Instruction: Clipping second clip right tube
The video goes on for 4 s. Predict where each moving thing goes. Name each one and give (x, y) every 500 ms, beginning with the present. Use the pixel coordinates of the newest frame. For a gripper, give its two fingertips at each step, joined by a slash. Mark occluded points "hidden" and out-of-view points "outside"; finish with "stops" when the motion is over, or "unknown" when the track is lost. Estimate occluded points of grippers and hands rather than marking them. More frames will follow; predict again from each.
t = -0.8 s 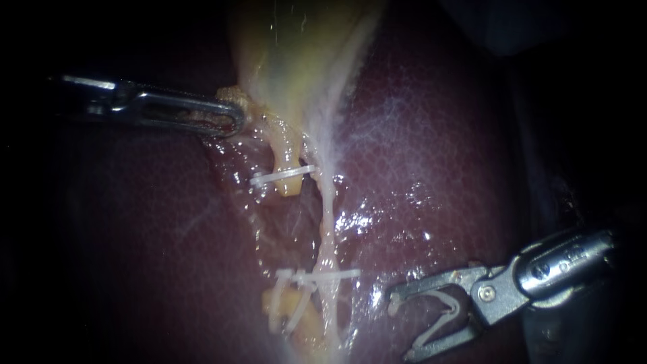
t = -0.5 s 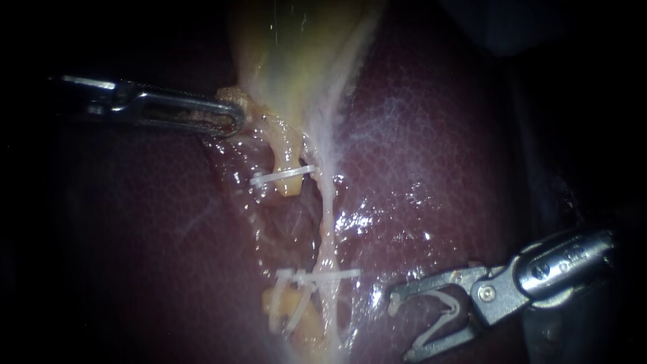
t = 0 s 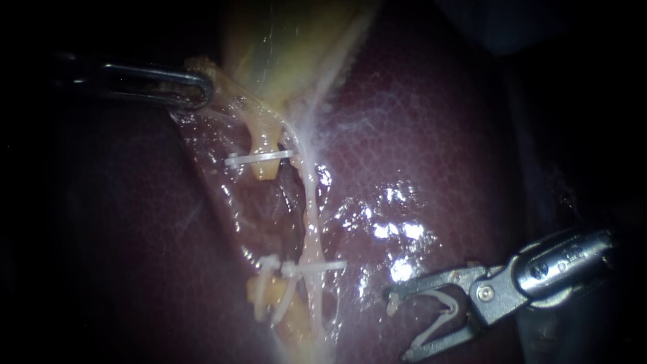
white polymer clip: (425, 314) (412, 280) (397, 249) (370, 236) (341, 241) (320, 254) (313, 258) (308, 257) (302, 257)
right gripper: (387, 292)/(402, 357) (377, 255)/(384, 319) (365, 222)/(365, 284) (341, 214)/(337, 264) (312, 223)/(309, 270) (289, 240)/(288, 285) (278, 249)/(278, 291) (270, 251)/(271, 281) (263, 256)/(265, 269)

